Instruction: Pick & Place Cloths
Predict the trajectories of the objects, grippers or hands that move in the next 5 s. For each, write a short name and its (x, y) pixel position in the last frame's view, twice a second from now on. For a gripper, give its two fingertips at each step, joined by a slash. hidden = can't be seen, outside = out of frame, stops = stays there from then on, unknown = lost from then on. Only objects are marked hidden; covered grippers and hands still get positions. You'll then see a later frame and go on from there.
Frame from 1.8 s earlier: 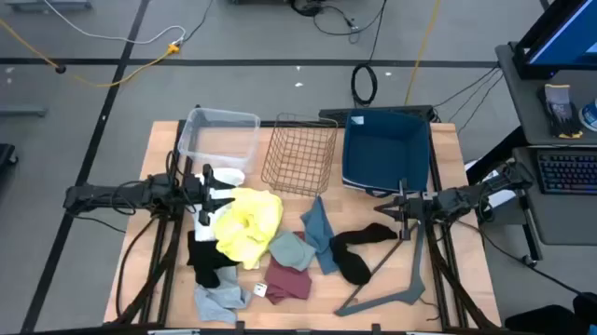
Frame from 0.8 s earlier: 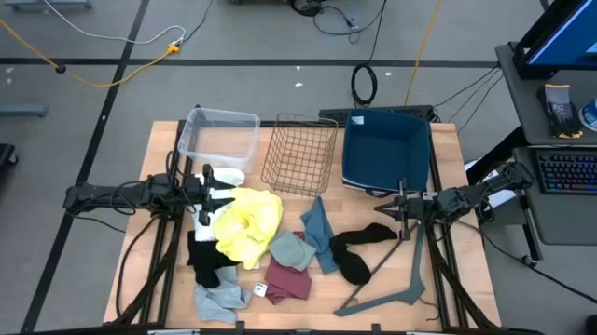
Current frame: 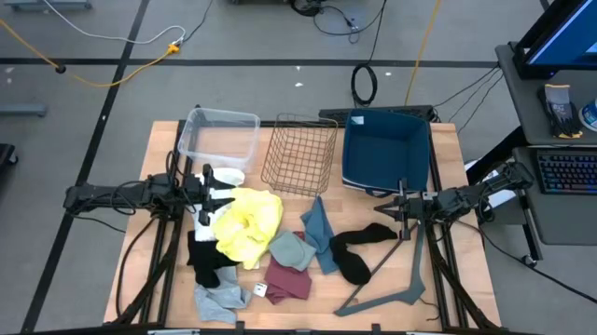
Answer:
black sock: (356, 249) (356, 249) (356, 249) (356, 249) (356, 249) (356, 249) (356, 249) (356, 249) (356, 249) (351, 248) (340, 245)
robot's left gripper: (236, 188)/(235, 200) (236, 188)/(235, 200) (236, 188)/(235, 200) (236, 187)/(236, 199) (235, 186)/(234, 197) (231, 200)/(225, 210) (233, 205)/(227, 215) (234, 206)/(229, 216) (234, 205)/(229, 215) (232, 204)/(227, 214) (230, 193)/(225, 204)
robot's right gripper: (373, 209)/(373, 209) (373, 209)/(373, 209) (373, 209)/(373, 209) (373, 214)/(373, 214) (374, 220)/(374, 220) (361, 226)/(361, 225) (341, 245)/(339, 238) (349, 247)/(346, 233) (348, 241)/(346, 228) (346, 236)/(346, 235) (326, 235)/(326, 235)

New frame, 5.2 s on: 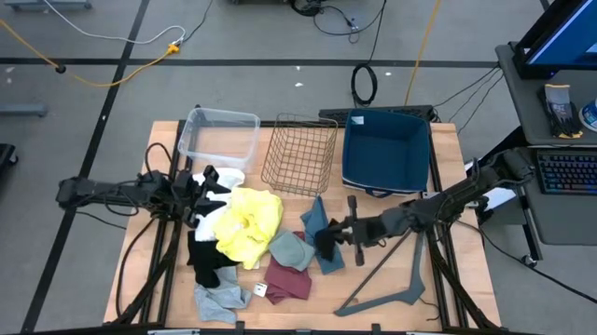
black sock: (326, 241) (320, 228) (319, 226) (321, 230) (321, 225) (319, 225) (319, 219) (319, 219) (320, 219) (312, 223) (307, 219)
robot's left gripper: (231, 192)/(227, 204) (252, 196)/(250, 210) (284, 204)/(282, 218) (313, 204)/(311, 226) (318, 200)/(316, 227) (316, 202)/(313, 229) (310, 198)/(309, 223) (314, 200)/(312, 225) (314, 196)/(314, 221) (320, 201)/(320, 225) (314, 214)/(314, 215)
robot's right gripper: (322, 231)/(322, 231) (318, 211)/(318, 211) (319, 206)/(319, 206) (320, 213)/(320, 213) (319, 207)/(319, 207) (318, 204)/(318, 204) (317, 206)/(317, 206) (317, 205)/(317, 205) (318, 204)/(318, 204) (308, 208)/(308, 208) (306, 209)/(306, 207)

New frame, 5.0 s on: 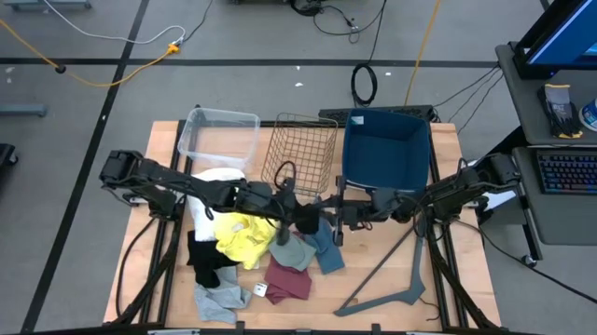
black sock: (307, 219) (285, 196) (246, 142) (228, 109) (227, 114) (229, 118) (229, 120) (229, 122) (226, 130) (225, 142) (226, 145)
robot's left gripper: (314, 214)/(314, 215) (290, 191)/(290, 191) (244, 130)/(244, 130) (228, 101)/(228, 101) (228, 101)/(228, 101) (232, 104)/(232, 104) (233, 105)/(233, 105) (233, 105)/(233, 105) (224, 113)/(224, 113) (224, 130)/(224, 130) (223, 134)/(224, 135)
robot's right gripper: (306, 209)/(306, 207) (310, 222)/(310, 211) (317, 238)/(315, 227) stops

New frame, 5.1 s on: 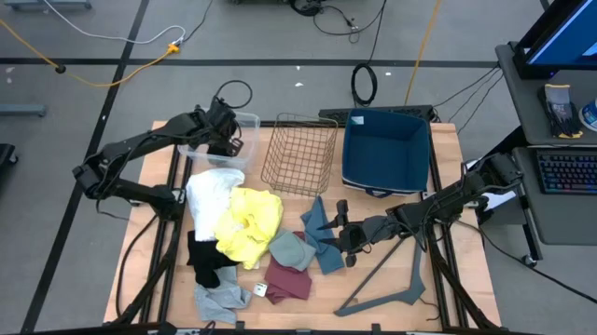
robot's left gripper: (224, 135)/(226, 136) (219, 125)/(231, 133) (228, 115)/(238, 124) (245, 139)/(252, 153) (273, 184)/(274, 201) (272, 210)/(271, 227) (266, 212)/(266, 229) (266, 211)/(267, 228) (266, 210)/(266, 227) (262, 203)/(264, 221) (253, 199)/(254, 216)
robot's right gripper: (318, 240)/(317, 229) (318, 240)/(317, 229) (318, 240)/(317, 229) (318, 240)/(317, 229) (318, 240)/(317, 229) (318, 240)/(316, 229) (315, 239)/(314, 228) (316, 233)/(316, 222) (317, 244)/(315, 233) (325, 225)/(326, 215) (324, 219)/(328, 208)

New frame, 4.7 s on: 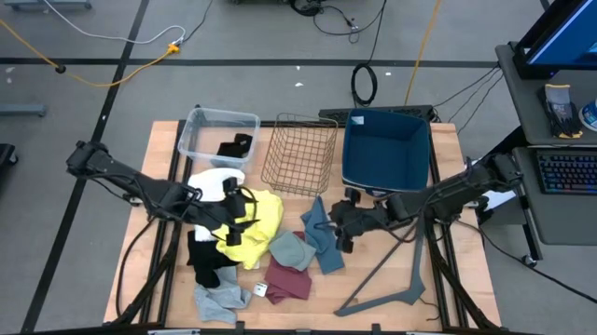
blue sock: (322, 236) (322, 236) (322, 236) (321, 236) (320, 236) (312, 234) (304, 227) (296, 220) (293, 213) (285, 211) (276, 201)
robot's left gripper: (259, 202)/(260, 219) (251, 199)/(252, 216) (252, 207)/(251, 224) (252, 209)/(250, 227) (252, 209)/(250, 227) (256, 209)/(255, 226) (270, 214)/(269, 233) (284, 212)/(280, 237) (289, 202)/(287, 228) (290, 206)/(288, 223) (289, 214)/(288, 214)
robot's right gripper: (326, 225)/(329, 214) (321, 217)/(326, 208) (318, 222)/(323, 215) (315, 224)/(320, 218) (319, 222)/(319, 222) (311, 228)/(311, 228) (302, 224)/(302, 224) (300, 218)/(300, 218) (299, 213)/(299, 213) (292, 212)/(292, 212) (291, 226)/(291, 223)

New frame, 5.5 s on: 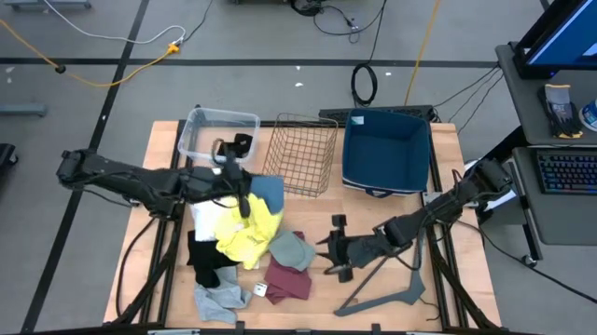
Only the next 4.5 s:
blue sock: (267, 192) (245, 138) (233, 117) (231, 125) (230, 136) (230, 142) stops
robot's left gripper: (269, 177)/(269, 177) (231, 117)/(231, 117) (218, 105)/(218, 105) (223, 115)/(223, 115) (218, 127)/(218, 127) (223, 133)/(223, 133) (215, 133)/(225, 140) (218, 129)/(230, 138) (230, 138)/(237, 153) (234, 142)/(238, 159)
robot's right gripper: (318, 253)/(317, 244) (329, 267)/(328, 260) (331, 270)/(330, 264) (331, 270)/(330, 264) (331, 269)/(330, 264) (331, 269)/(330, 264) (329, 269)/(328, 264) (317, 266)/(315, 259) (312, 271)/(306, 258) (297, 265)/(291, 250)

